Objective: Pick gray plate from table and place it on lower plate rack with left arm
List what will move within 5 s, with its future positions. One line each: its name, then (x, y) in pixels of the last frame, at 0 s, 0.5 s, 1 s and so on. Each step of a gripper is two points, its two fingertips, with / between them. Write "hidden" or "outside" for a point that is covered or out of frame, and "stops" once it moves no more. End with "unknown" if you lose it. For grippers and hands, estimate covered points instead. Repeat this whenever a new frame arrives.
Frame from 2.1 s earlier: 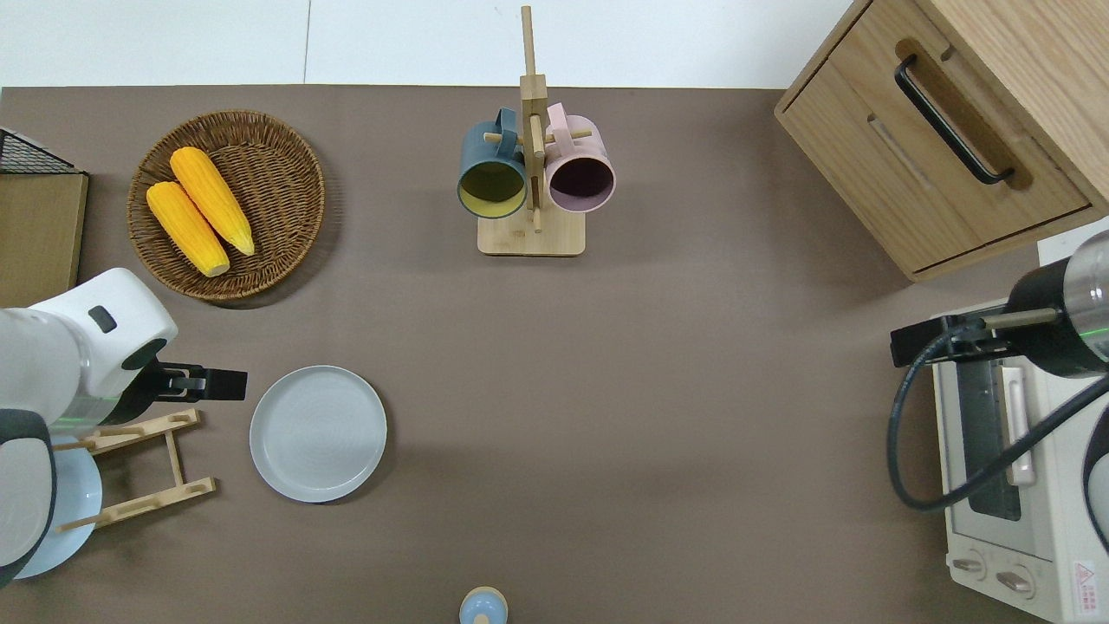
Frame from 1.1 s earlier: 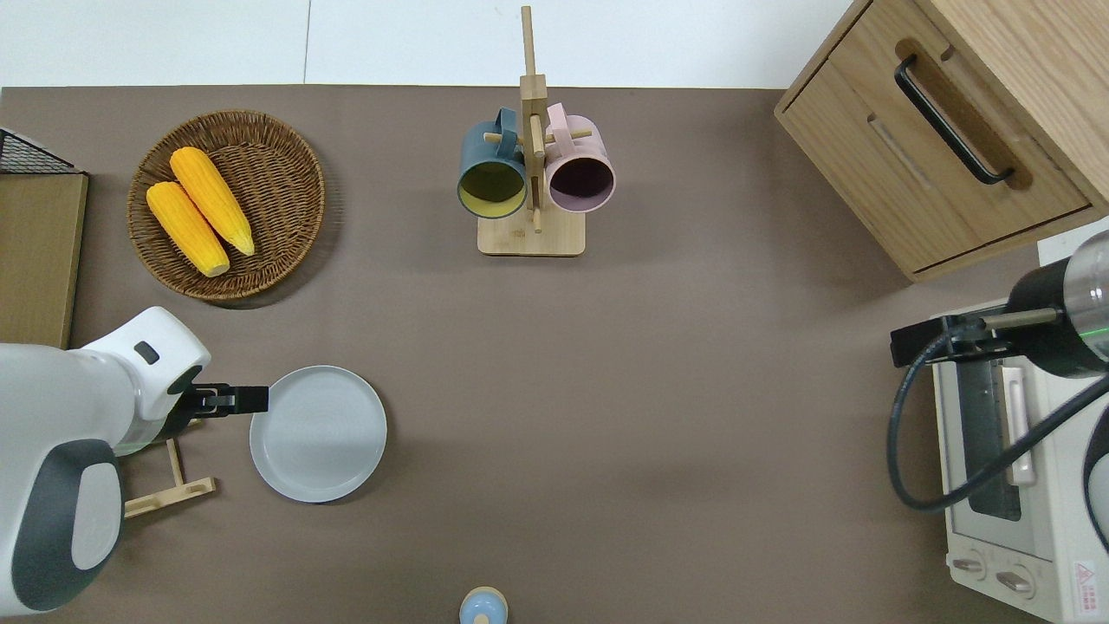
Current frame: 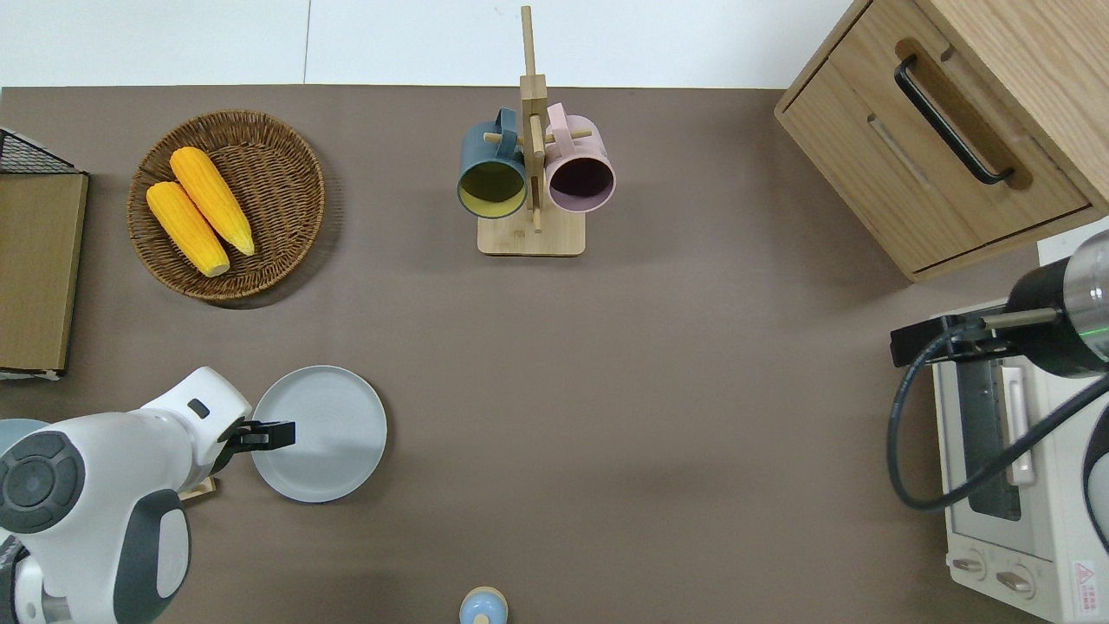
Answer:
gray plate: (319, 433) (319, 433) (319, 433) (319, 434) (327, 437) (330, 442) (324, 447) (294, 444) (245, 436) (189, 428) (133, 432)
robot's left gripper: (283, 431)/(216, 435) (289, 436)/(224, 440) (297, 440)/(233, 444) (305, 440)/(246, 443) (281, 437)/(268, 438) (277, 440)/(277, 440) (266, 449)/(266, 449) (246, 447)/(246, 447) (179, 438)/(179, 438) (119, 427)/(119, 427) (15, 422)/(15, 422)

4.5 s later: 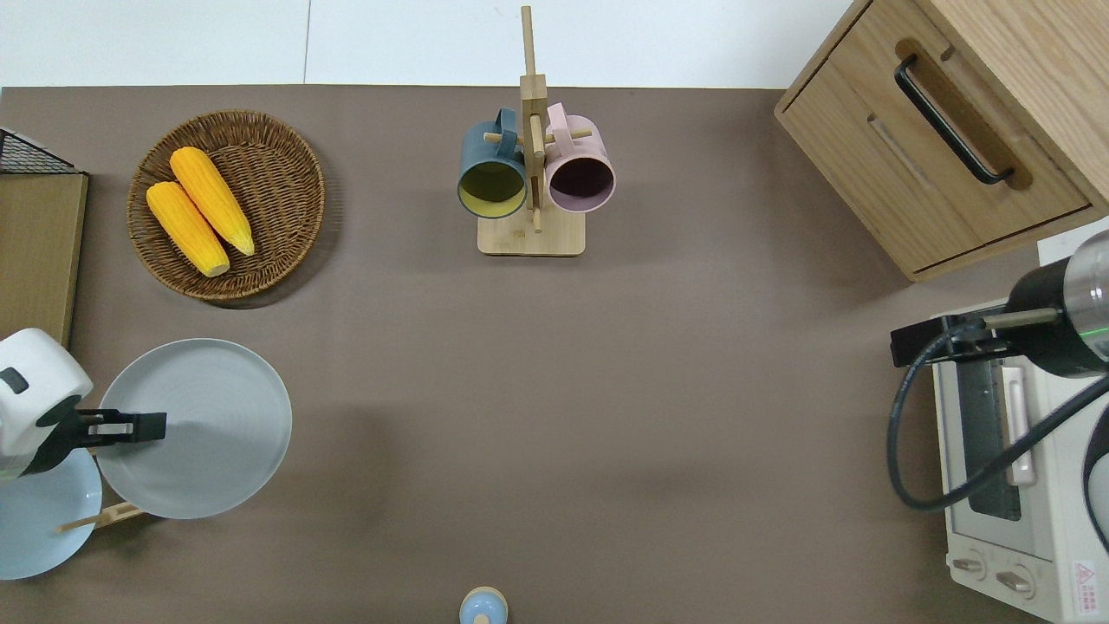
gray plate: (192, 428) (137, 432) (81, 435) (81, 447) (80, 459) (80, 468) hidden hidden hidden (110, 476) (123, 474)
robot's left gripper: (124, 427)/(124, 427) (20, 422)/(20, 422) outside outside outside outside outside outside outside (6, 492)/(6, 492) (26, 489)/(26, 489)

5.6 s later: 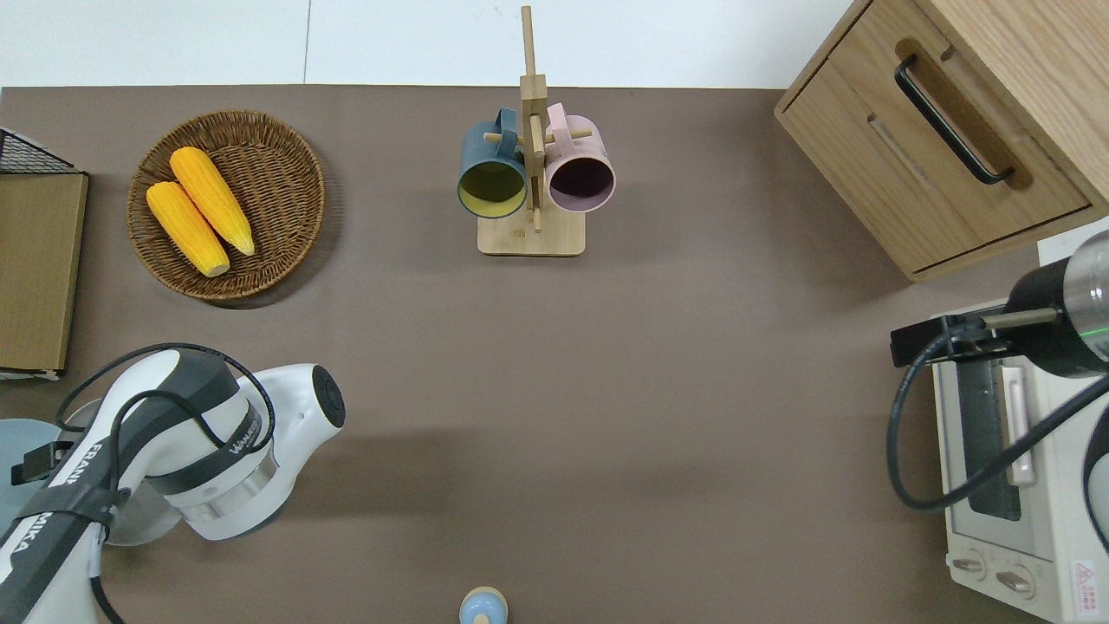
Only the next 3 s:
robot's left gripper: (48, 481)/(19, 483) (75, 459)/outside (91, 420)/outside (160, 390)/(53, 398) (168, 376)/(71, 377) (165, 358)/(70, 351) (192, 376)/(105, 361)

